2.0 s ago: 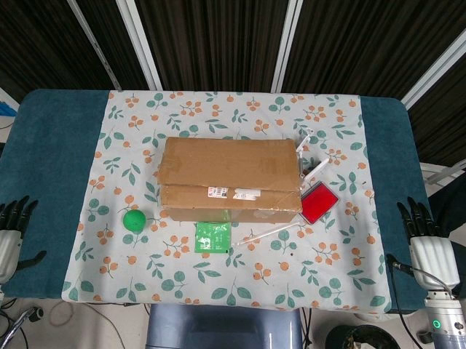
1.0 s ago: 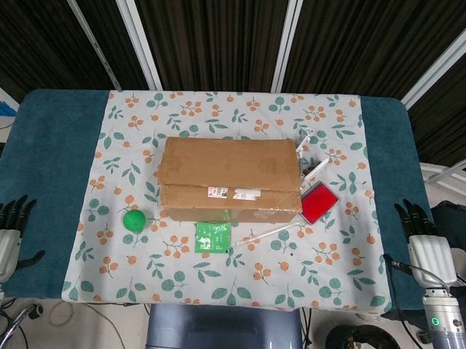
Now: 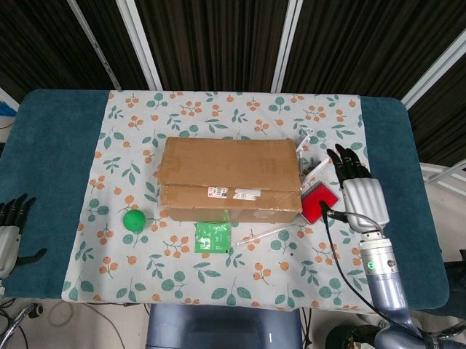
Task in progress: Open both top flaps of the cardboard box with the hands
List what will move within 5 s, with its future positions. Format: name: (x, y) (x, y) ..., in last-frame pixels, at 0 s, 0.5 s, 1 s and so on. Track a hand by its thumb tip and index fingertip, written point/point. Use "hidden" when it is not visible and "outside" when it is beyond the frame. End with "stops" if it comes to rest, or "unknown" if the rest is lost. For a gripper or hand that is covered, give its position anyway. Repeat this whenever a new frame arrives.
cardboard box: (230, 180) (230, 180) (230, 180) (230, 180) (230, 164) (230, 166) (231, 176) (231, 180) stops
left robot hand: (47, 249)/(36, 198) (47, 249)/(35, 197) (47, 249)/(34, 196) (49, 248)/(35, 196) (50, 251)/(37, 198) (50, 251)/(36, 198) (51, 248)/(40, 196) (59, 230)/(57, 187) (98, 186)/(108, 149) (158, 149)/(177, 116) (193, 148)/(209, 128)
right robot hand: (321, 202)/(328, 150) (289, 203)/(292, 153) (277, 192)/(278, 142) (265, 165)/(264, 108) (268, 115)/(277, 57) (270, 95)/(281, 38) (330, 151)/(333, 107) (384, 201)/(384, 164) (395, 217)/(397, 181) (399, 217)/(403, 182) (401, 216)/(406, 181)

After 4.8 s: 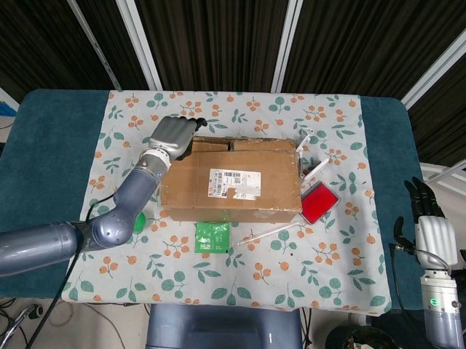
cardboard box: (231, 180) (231, 180) (231, 180) (231, 180) (232, 180) (233, 184) (232, 193) stops
left robot hand: (189, 145)/(206, 124) (202, 154)/(216, 138) (204, 159)/(215, 146) (206, 155)/(218, 143) (210, 167)/(224, 154) (225, 210)/(239, 202) (223, 228)/(235, 228) (179, 216)/(202, 173) (115, 219)/(120, 167) (66, 223)/(54, 171) (65, 224)/(50, 172)
right robot hand: (400, 216)/(405, 181) (403, 216)/(408, 180) (403, 216)/(409, 180) (403, 217)/(409, 182) (401, 219)/(406, 183) (401, 219)/(406, 184) (400, 219)/(406, 184) (400, 217)/(411, 181) (381, 200)/(385, 161) (343, 184)/(335, 149) (270, 176)/(250, 158)

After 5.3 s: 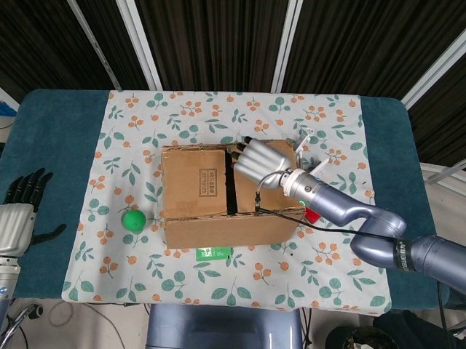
right robot hand: (249, 175)/(232, 155) (239, 183)/(225, 174) (231, 188)/(218, 182) (232, 188)/(220, 181) (240, 185)/(229, 181) (245, 184)/(235, 178) (250, 181)/(241, 174) (257, 177)/(249, 168) (266, 171)/(258, 161) (275, 165)/(267, 153) (290, 157)/(282, 145)

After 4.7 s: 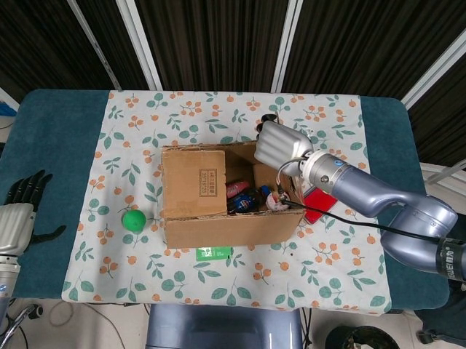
cardboard box: (235, 192) (237, 191) (252, 189) (249, 191) (245, 192) stops
left robot hand: (66, 227)/(52, 174) (68, 228)/(55, 176) (68, 229)/(55, 177) (69, 228)/(57, 176) (76, 223)/(68, 170) (108, 202)/(116, 158) (165, 184)/(188, 161) (201, 181)/(230, 168) (212, 185)/(243, 170) (221, 188)/(248, 175) (222, 189)/(243, 181)
right robot hand: (279, 164)/(271, 151) (297, 153)/(289, 141) (326, 151)/(315, 136) (346, 154)/(332, 135) (388, 172)/(385, 134) (421, 202)/(435, 155) (426, 215)/(446, 172) (427, 214)/(449, 173) stops

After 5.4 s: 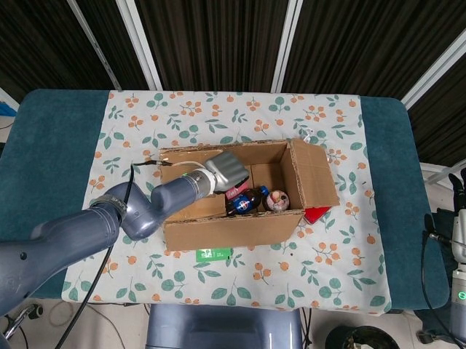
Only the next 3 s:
cardboard box: (245, 193) (245, 192) (245, 192) (245, 192) (242, 192) (234, 190) (221, 191)
left robot hand: (221, 190)/(242, 183) (216, 180)/(231, 174) (206, 174)/(222, 168) (187, 180)/(202, 173) (160, 182)/(176, 174) (141, 185)/(158, 177) (113, 196)/(128, 189)
right robot hand: (427, 214)/(451, 174) (427, 214)/(451, 174) (425, 215)/(448, 175) (424, 216)/(445, 176) (422, 216)/(443, 177) stops

